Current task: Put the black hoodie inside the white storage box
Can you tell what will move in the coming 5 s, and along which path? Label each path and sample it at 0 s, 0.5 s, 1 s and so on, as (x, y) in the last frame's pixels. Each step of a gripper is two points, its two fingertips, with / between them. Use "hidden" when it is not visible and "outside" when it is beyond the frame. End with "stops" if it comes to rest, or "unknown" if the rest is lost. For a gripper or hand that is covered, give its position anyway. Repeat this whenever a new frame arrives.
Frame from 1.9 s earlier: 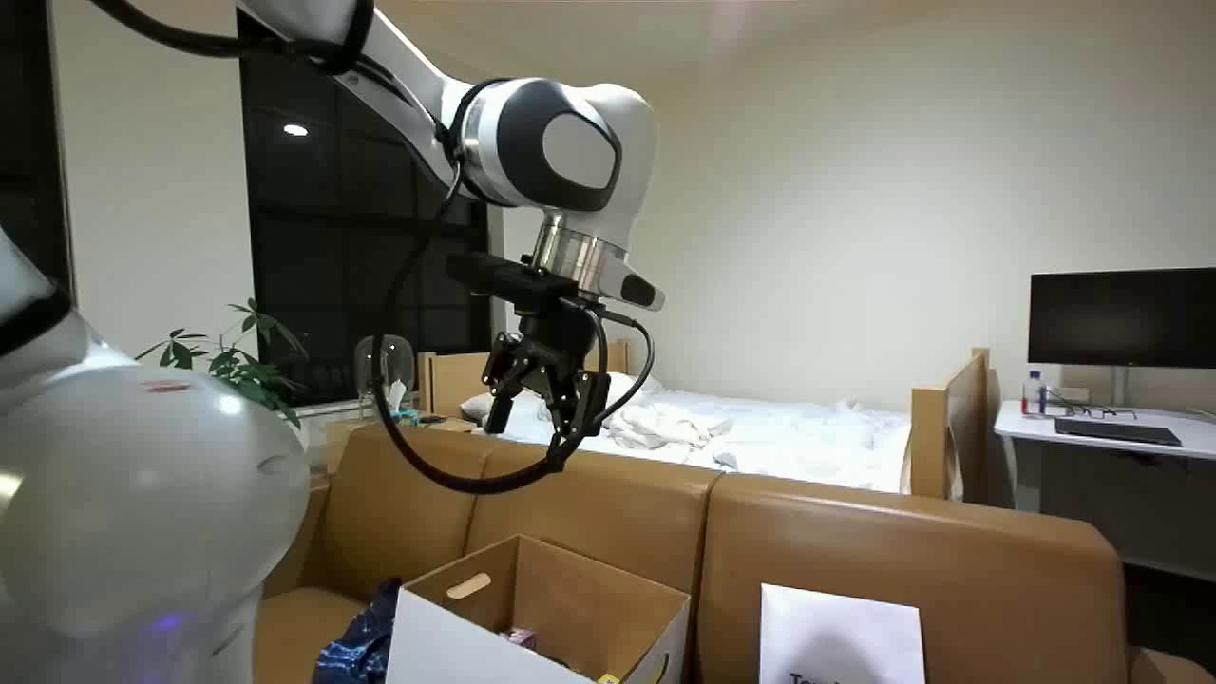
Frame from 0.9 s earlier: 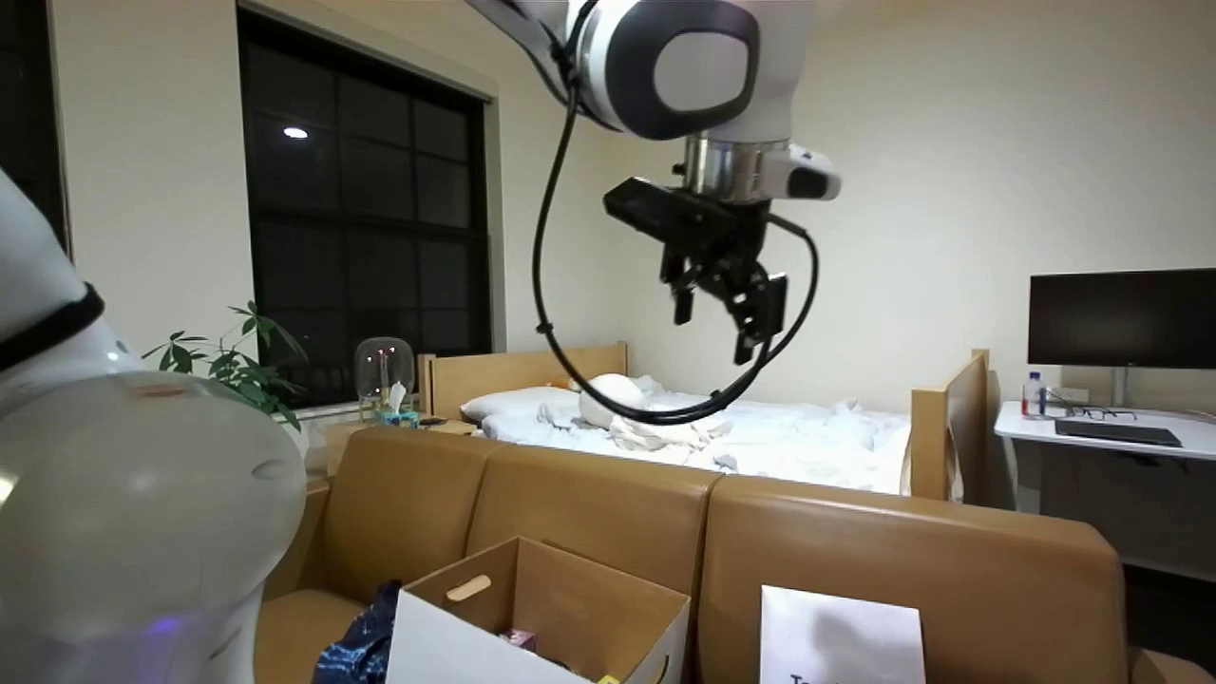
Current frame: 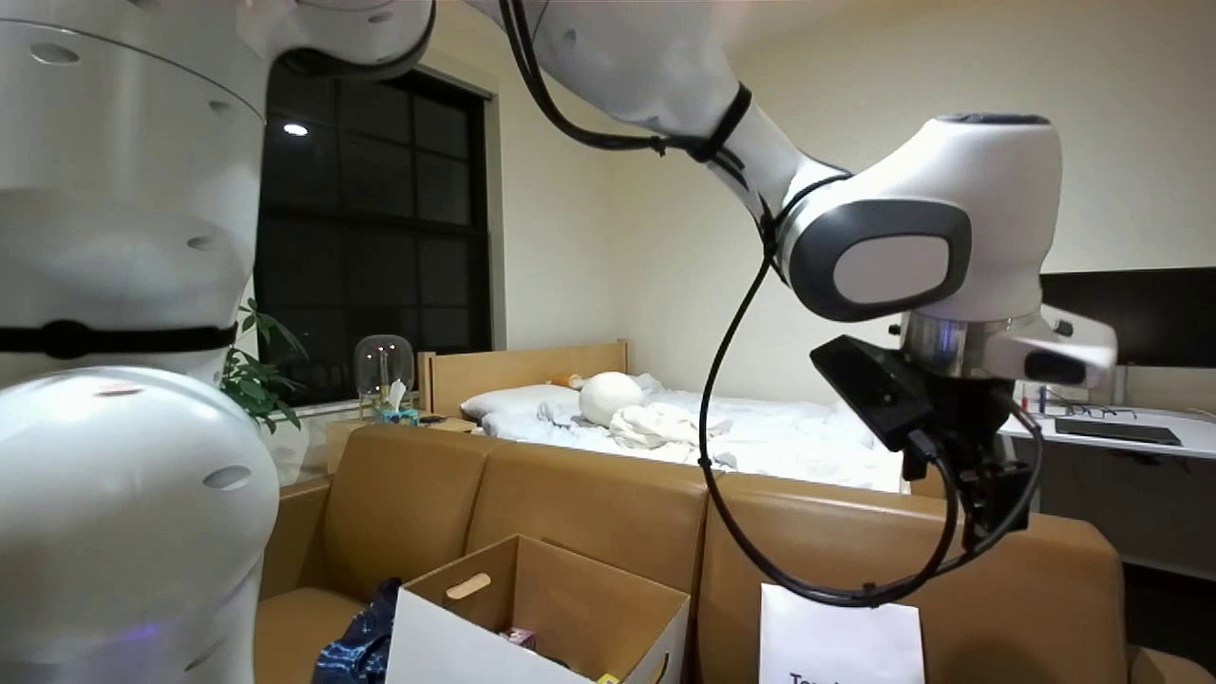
black hoodie: hidden hidden hidden hidden hidden hidden hidden hidden (1068, 678) (1068, 643) (1061, 601)
gripper: (971, 547)/(915, 483) (956, 563)/(906, 500) outside/(970, 642) outside outside outside outside outside outside (1094, 594)/(1087, 591) (1085, 518)/(1078, 516)

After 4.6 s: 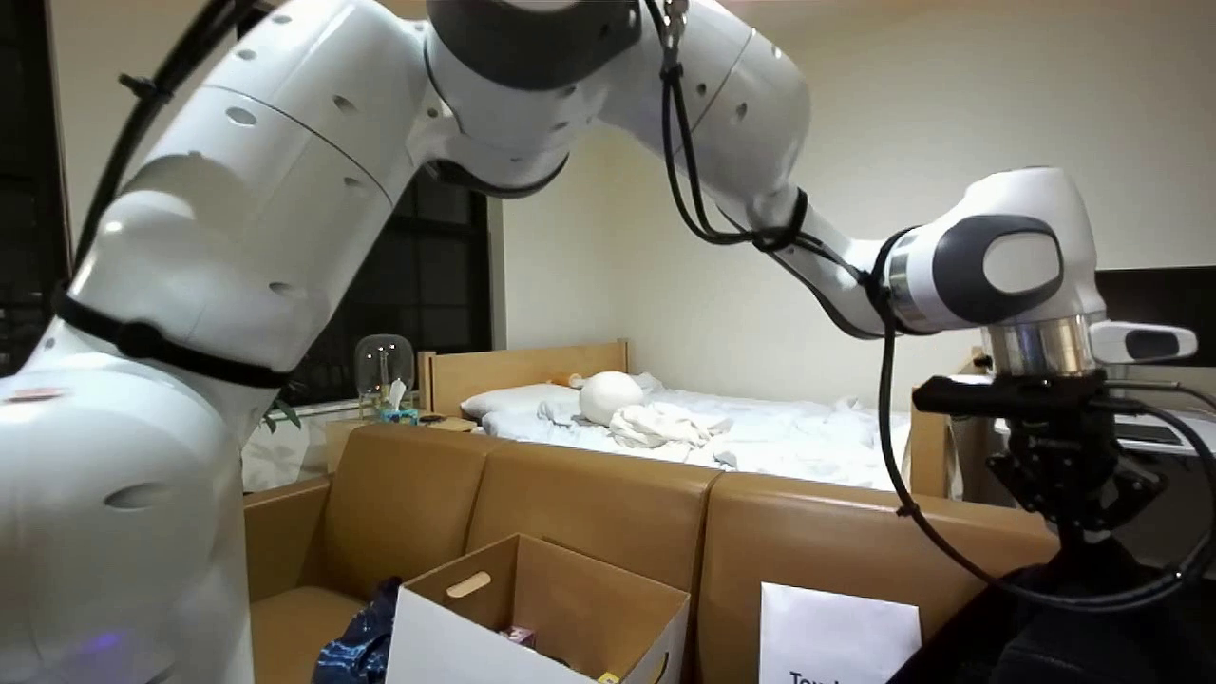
black hoodie: (1068, 635) (1060, 593) (1052, 550) (1011, 503) (821, 429) (630, 368) (565, 394) (642, 514) (616, 556) (598, 546) (593, 524)
gripper: (1088, 570)/(1081, 568) (1082, 520)/(1075, 518) (1062, 456)/(1055, 455) (978, 282)/(972, 284) (794, 186)/(790, 189) (609, 150)/(607, 153) (569, 161)/(566, 162) (618, 340)/(616, 340) (547, 438)/(544, 439) (500, 358)/(497, 359) (524, 311)/(521, 312)

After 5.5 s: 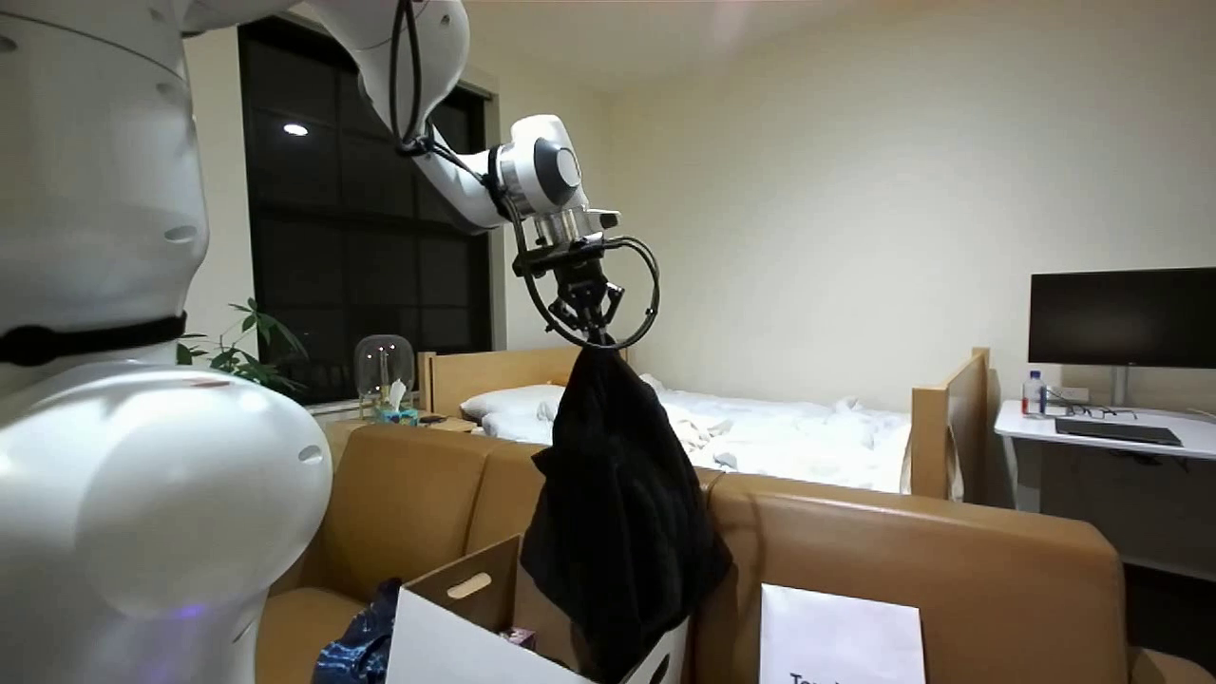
black hoodie: (619, 511) (590, 526) (581, 528) (581, 545) (576, 583) (575, 610) (571, 616) stops
gripper: (602, 348)/(599, 349) (591, 348)/(587, 348) (587, 348)/(584, 349) (585, 370)/(582, 370) (569, 464)/(566, 463) (583, 525)/(580, 525) (594, 542)/(591, 542) (572, 615)/(569, 614) (550, 626)/(547, 625) (554, 603)/(535, 593) (581, 543)/(541, 530)

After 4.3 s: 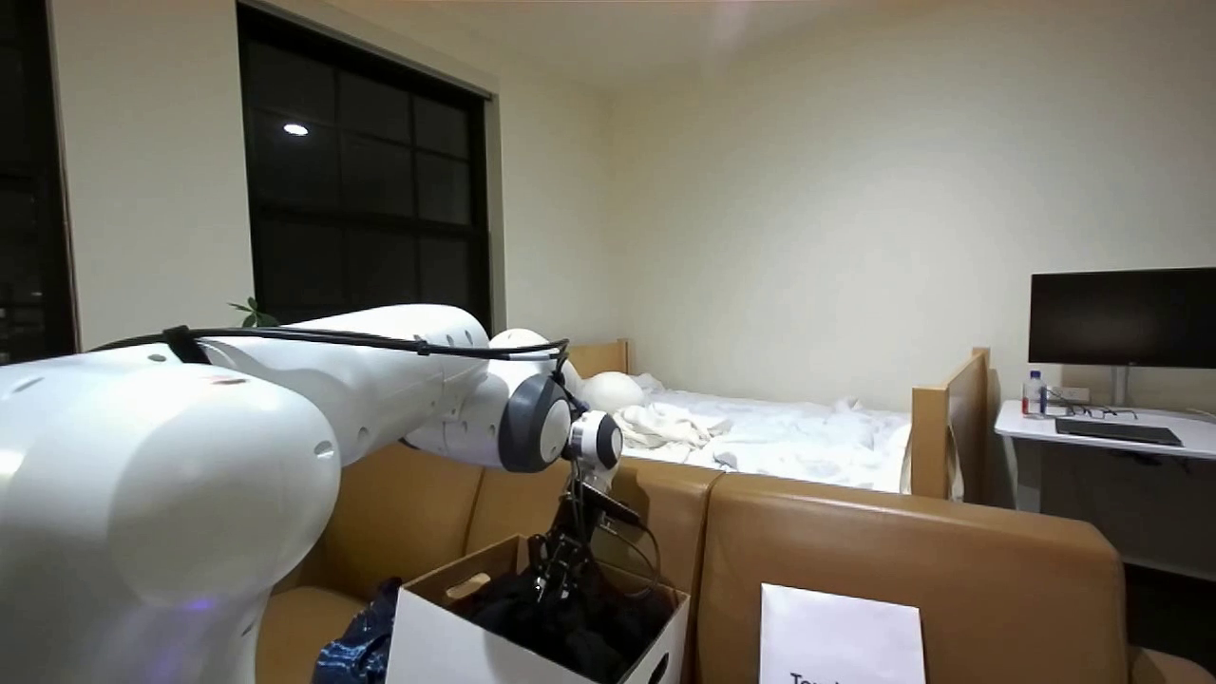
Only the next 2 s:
gripper: (551, 613)/(539, 607) (570, 568)/(537, 555) (593, 483)/(549, 473) (619, 422)/(576, 422) (649, 409)/(606, 415)

